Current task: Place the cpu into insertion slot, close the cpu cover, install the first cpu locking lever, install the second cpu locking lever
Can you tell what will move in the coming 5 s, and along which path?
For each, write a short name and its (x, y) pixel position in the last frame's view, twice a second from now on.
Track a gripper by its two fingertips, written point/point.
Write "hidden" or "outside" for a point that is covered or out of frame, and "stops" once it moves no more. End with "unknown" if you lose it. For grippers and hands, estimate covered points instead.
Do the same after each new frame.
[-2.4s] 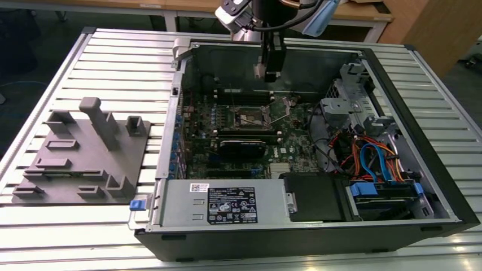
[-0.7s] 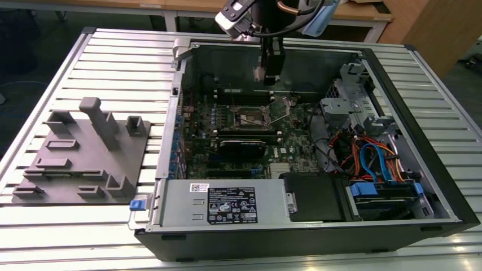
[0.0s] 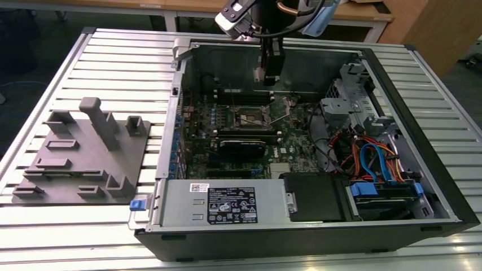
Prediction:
cpu chip: (266, 75) (266, 76) (266, 77) (265, 79) (265, 80) (264, 82) (264, 83) (264, 85) (263, 87) stops
gripper: (267, 90)/(265, 76) (267, 91)/(265, 76) (267, 92)/(264, 78) (266, 95)/(264, 81) (266, 96)/(263, 82) (265, 97)/(263, 82) (265, 97)/(263, 83) (265, 99)/(263, 85) (264, 102)/(262, 87) stops

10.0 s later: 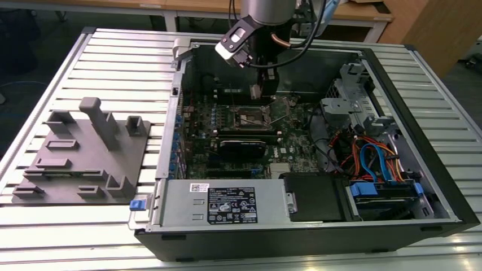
cpu chip: (261, 93) (261, 93) (261, 94) (261, 95) (261, 96) (260, 97) (260, 99) (260, 100) (259, 103) stops
gripper: (263, 107)/(261, 92) (263, 107)/(261, 93) (263, 109)/(261, 94) (263, 109)/(260, 95) (263, 110)/(260, 95) (263, 110)/(260, 95) (262, 112)/(260, 97) (262, 114)/(259, 100) (260, 117)/(257, 103) stops

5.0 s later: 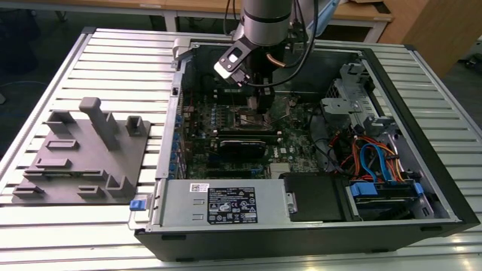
cpu chip: (258, 104) (258, 105) (257, 106) (255, 109) (254, 111) (254, 113) (253, 114) stops
gripper: (260, 118)/(257, 104) (260, 118)/(257, 104) (259, 120)/(257, 106) (256, 123)/(254, 109) (255, 125)/(253, 111) (255, 127)/(253, 113) (254, 128)/(253, 114) stops

